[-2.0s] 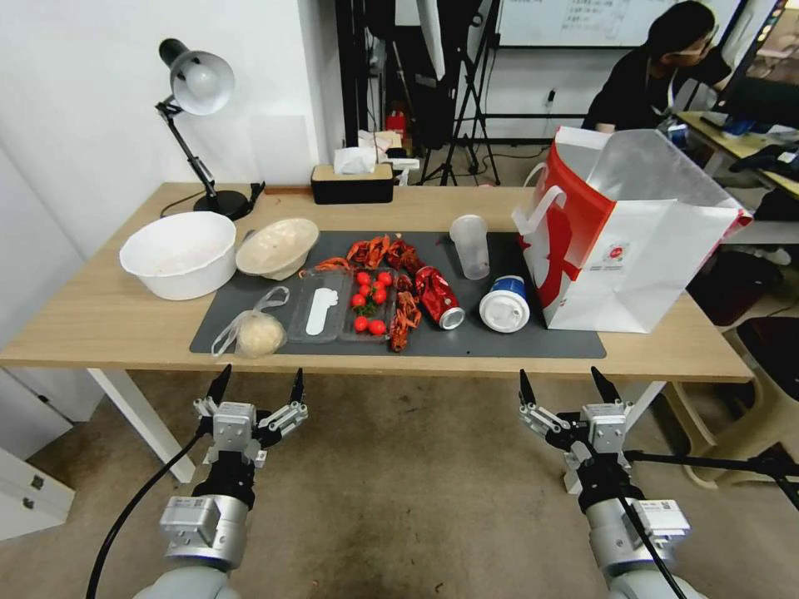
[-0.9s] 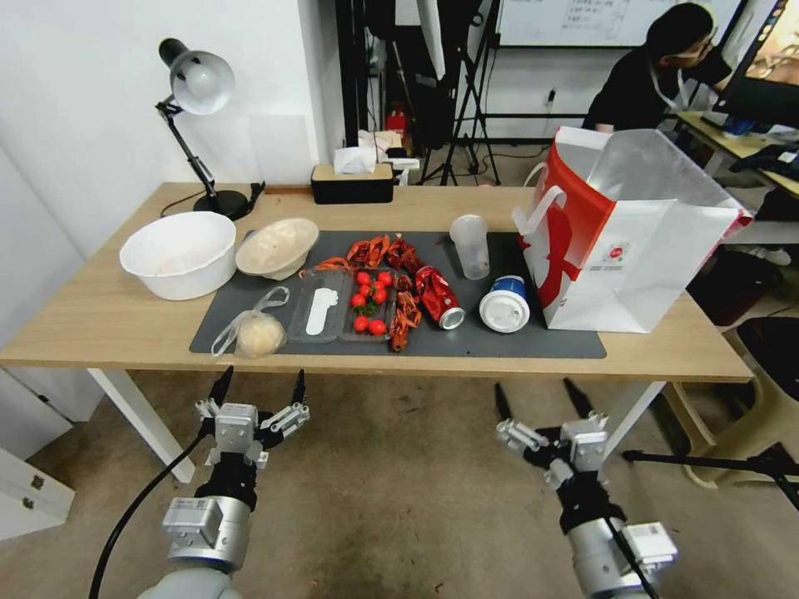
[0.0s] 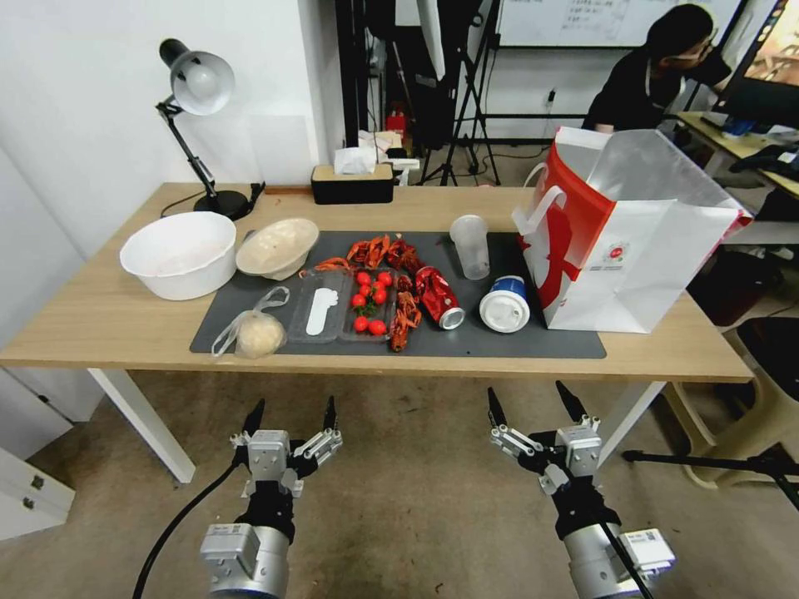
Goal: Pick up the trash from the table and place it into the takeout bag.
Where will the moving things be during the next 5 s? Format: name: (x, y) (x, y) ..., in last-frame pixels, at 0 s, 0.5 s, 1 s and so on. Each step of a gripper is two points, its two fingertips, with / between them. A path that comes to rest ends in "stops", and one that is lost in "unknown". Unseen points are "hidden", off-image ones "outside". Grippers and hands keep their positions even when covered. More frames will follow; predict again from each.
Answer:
blue paper cup with white lid: (506, 304) (506, 304) (506, 304) (506, 304) (506, 304) (506, 304) (506, 304) (509, 303) (524, 254) (545, 173) (629, 129)
robot's right gripper: (558, 381)/(493, 387) (562, 379)/(496, 383) (567, 333)/(503, 336) (558, 298)/(499, 300) (534, 284)/(479, 279) (537, 292)/(483, 286) (534, 306)/(481, 298) (532, 309)/(485, 302) (520, 303)/(484, 298) (536, 193)/(492, 196) (656, 129)/(607, 123)

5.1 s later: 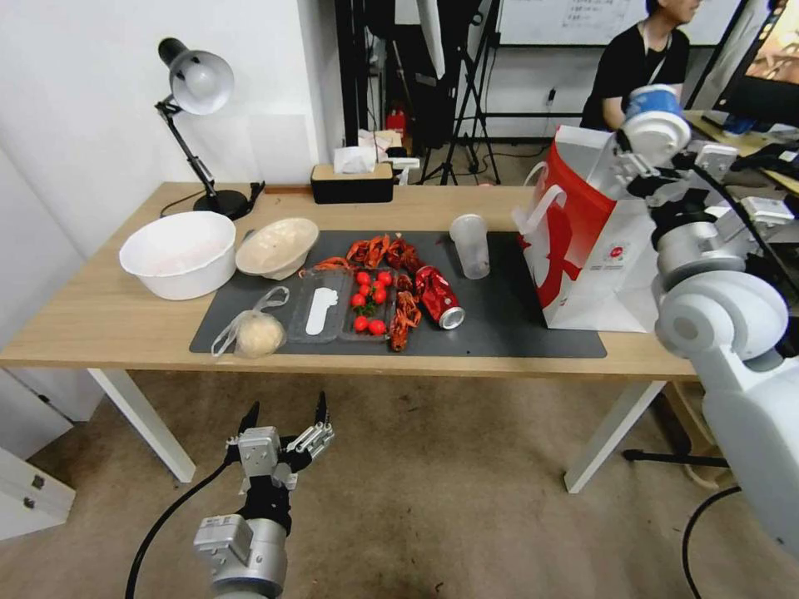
red soda can: (438, 297) (438, 297) (438, 297) (438, 297) (438, 297) (438, 297) (438, 297) (438, 297) (438, 297) (438, 297) (464, 271)
robot's right gripper: (675, 135)/(628, 127) (694, 156)/(626, 146) (683, 144)/(614, 136) (592, 218)/(529, 225) (575, 321)/(514, 329) (568, 379)/(509, 386) (544, 343)/(487, 351) (497, 282)/(446, 291) (482, 284)/(435, 294) (471, 300)/(427, 309) (461, 303)/(424, 312)

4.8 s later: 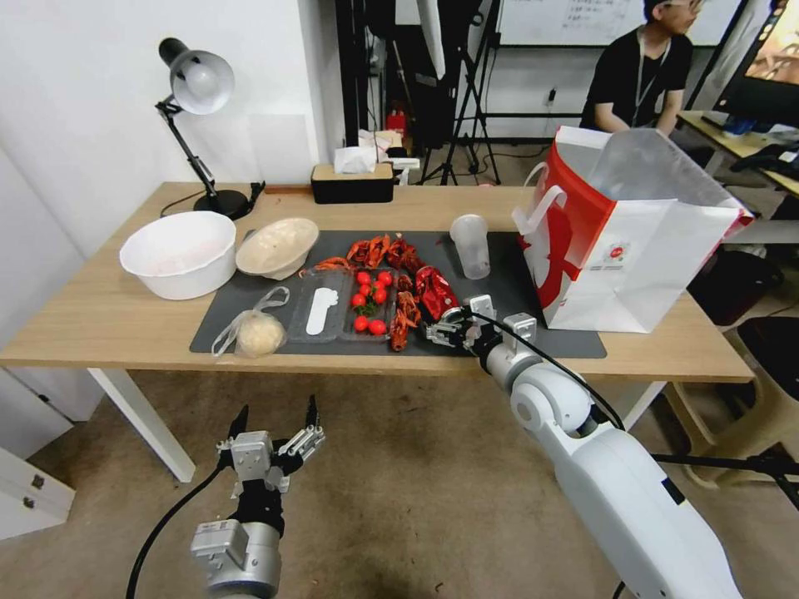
red soda can: (438, 297) (504, 231) (569, 165) (634, 99) hidden hidden hidden hidden hidden hidden hidden
robot's right gripper: (467, 302)/(423, 312) (454, 305)/(429, 310) (485, 247)/(457, 255) (663, 115)/(619, 118) (689, 151)/(633, 149) (676, 142)/(604, 141) (608, 211)/(542, 216) (592, 288)/(529, 292) (580, 374)/(519, 377) (571, 386)/(511, 387) (561, 371)/(501, 375)

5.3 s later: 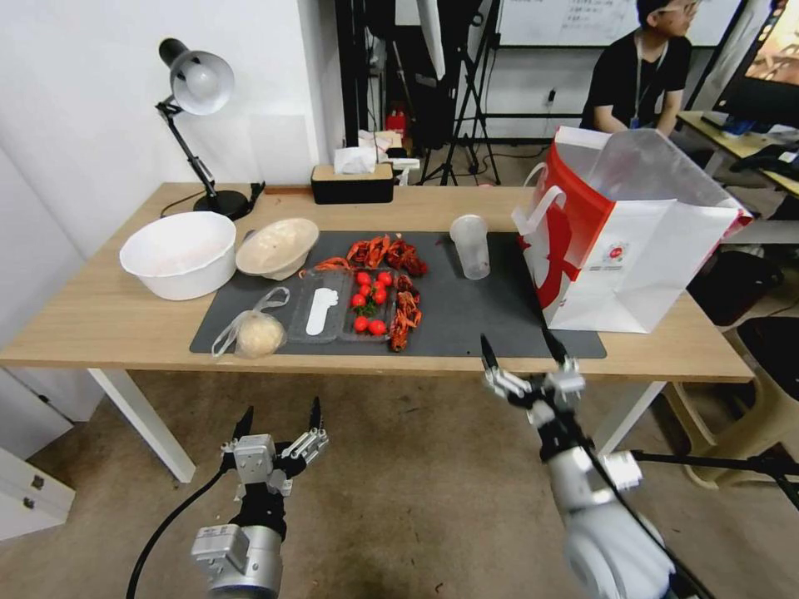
robot's right gripper: (542, 321)/(483, 329) (516, 264)/(462, 268) (517, 259)/(463, 259) (526, 249)/(473, 248) (531, 239)/(480, 240) (528, 240)/(478, 242) (514, 238)/(465, 242) (506, 246)/(459, 252) (502, 248)/(457, 254) (499, 251)/(454, 257) (492, 259)/(454, 263)

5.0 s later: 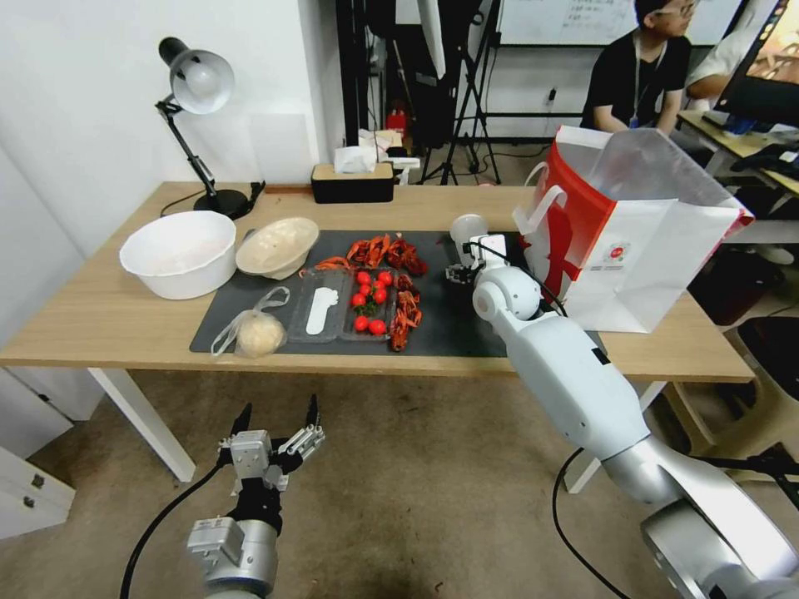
translucent plastic cup: (471, 246) (475, 242) (483, 226) (504, 182) (589, 92) hidden hidden hidden hidden hidden hidden
robot's right gripper: (492, 259)/(454, 263) (487, 262)/(463, 265) (498, 232)/(471, 236) (506, 214)/(476, 222) (611, 118)/(569, 124) (688, 127)/(628, 131) (681, 134)/(603, 141) (610, 166)/(539, 177) (605, 277)/(537, 284) (598, 348)/(534, 351) (578, 372)/(517, 374)

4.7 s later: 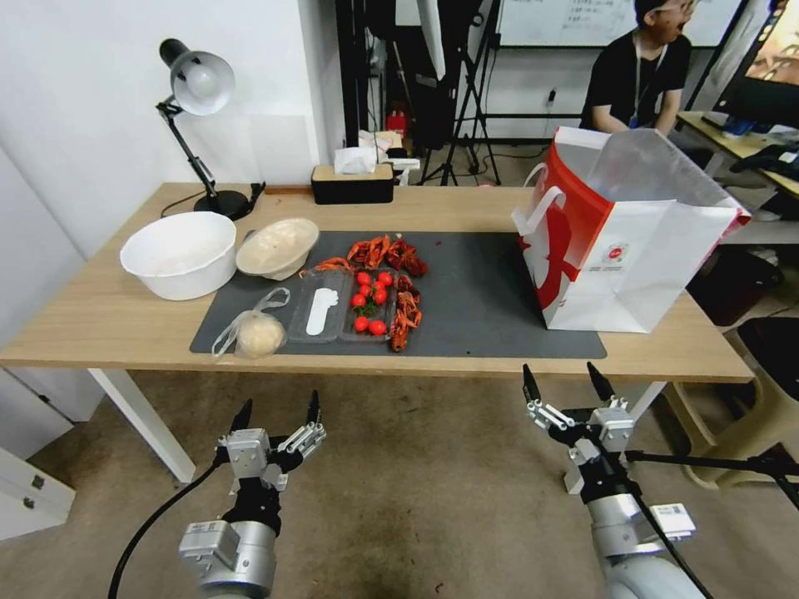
bun in a clear plastic bag: (256, 329) (256, 329) (256, 329) (256, 329) (256, 329) (254, 327) (255, 318) (267, 281) (273, 249) (325, 197) (387, 151)
robot's left gripper: (254, 401)/(316, 392) (240, 378)/(302, 368) (220, 326)/(276, 318) (221, 315)/(274, 310) (225, 330)/(277, 324) (233, 338)/(283, 328) (253, 331)/(276, 325) (282, 276)/(288, 275) (278, 249)/(283, 248) (329, 189)/(334, 188) (406, 151)/(410, 150)
robot's right gripper: (590, 362)/(528, 364) (571, 377)/(510, 379) (569, 380)/(508, 384) (572, 382)/(511, 385) (572, 386)/(511, 388) (575, 387)/(514, 389) (573, 387)/(512, 389) (574, 386)/(512, 388) (573, 381)/(510, 384) (563, 376)/(501, 380) (561, 381)/(499, 384)

